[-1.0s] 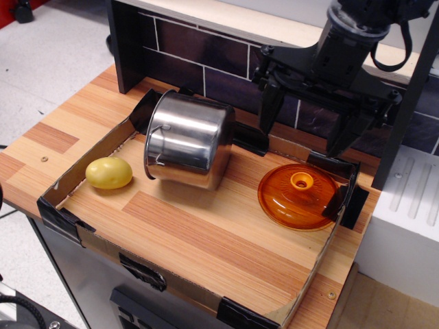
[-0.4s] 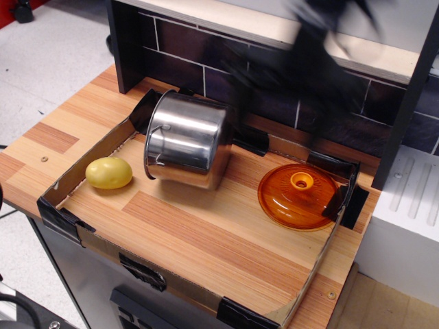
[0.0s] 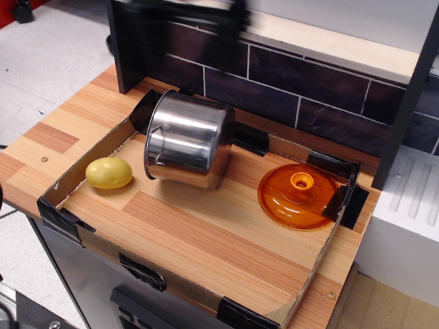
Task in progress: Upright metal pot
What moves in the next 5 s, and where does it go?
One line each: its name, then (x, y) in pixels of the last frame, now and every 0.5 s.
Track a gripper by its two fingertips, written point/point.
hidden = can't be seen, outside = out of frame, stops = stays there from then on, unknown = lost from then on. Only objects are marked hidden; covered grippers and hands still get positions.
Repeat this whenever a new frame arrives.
metal pot: (189, 141) (189, 141) (189, 141) (190, 139) (193, 134) (184, 124) (174, 113) (169, 111) (159, 124) (168, 137) (184, 149)
black robot gripper: (156, 73)/(219, 71) (124, 95)/(177, 92) (117, 117)/(158, 113) (136, 132)/(175, 129) (138, 149)/(178, 149) (132, 142)/(164, 146) (126, 134)/(149, 143) (118, 131)/(144, 147) (114, 143)/(138, 167) (124, 154)/(149, 182) (135, 145)/(180, 188)

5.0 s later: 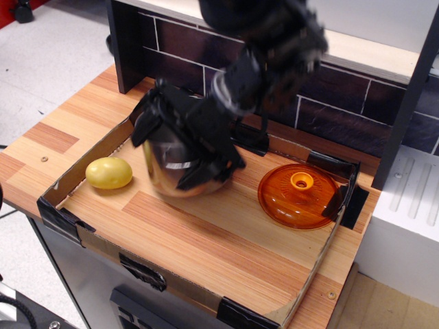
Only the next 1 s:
black robot gripper: (135, 145)/(180, 188) (143, 121)/(198, 148) (149, 104)/(208, 107)

